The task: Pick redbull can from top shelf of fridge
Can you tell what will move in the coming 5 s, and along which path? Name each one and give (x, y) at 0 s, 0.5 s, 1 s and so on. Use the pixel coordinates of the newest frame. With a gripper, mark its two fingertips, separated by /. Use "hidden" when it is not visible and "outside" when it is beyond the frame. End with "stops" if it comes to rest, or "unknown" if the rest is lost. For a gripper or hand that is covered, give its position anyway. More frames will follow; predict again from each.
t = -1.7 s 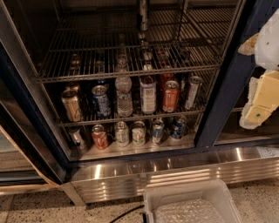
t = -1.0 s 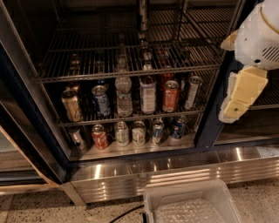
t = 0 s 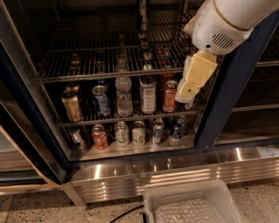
robot gripper with yellow fingers: (181, 100)/(185, 30) (178, 93)/(188, 30) (173, 81)/(190, 25) (165, 69)/(189, 21) (158, 66)/(184, 20) (141, 56)/(170, 19) (131, 47)/(163, 20) (127, 41)/(160, 20) (124, 37)/(159, 20) (121, 35)/(155, 17) (120, 30)/(154, 12)

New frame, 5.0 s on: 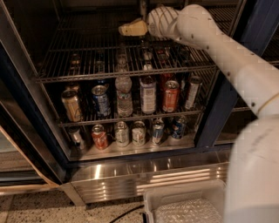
robot gripper with yellow fingers: (120, 30)/(154, 12) (123, 22)/(154, 6) (124, 18)/(153, 4) (124, 17)/(153, 4) (124, 15)/(152, 3) (121, 14)/(150, 3) (124, 10)/(147, 3) (129, 7)/(143, 3) (130, 7)/(143, 3) (131, 7)/(143, 3) (133, 5)/(145, 2)

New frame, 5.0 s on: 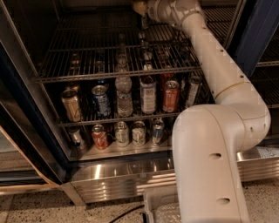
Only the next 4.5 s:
blue and silver Red Bull can: (143, 13) (147, 6) (148, 2) (149, 4) (149, 16) (147, 25) (149, 23) (152, 19) (157, 22) (160, 26)
robot gripper with yellow fingers: (133, 5)/(145, 2) (139, 1)/(150, 0) (141, 0)/(151, 0) (141, 0)/(152, 0) (138, 9)/(151, 5) (136, 16)/(149, 10) (137, 13)/(150, 7) (140, 9)/(154, 2) (145, 12)/(160, 5) (149, 17)/(164, 9)

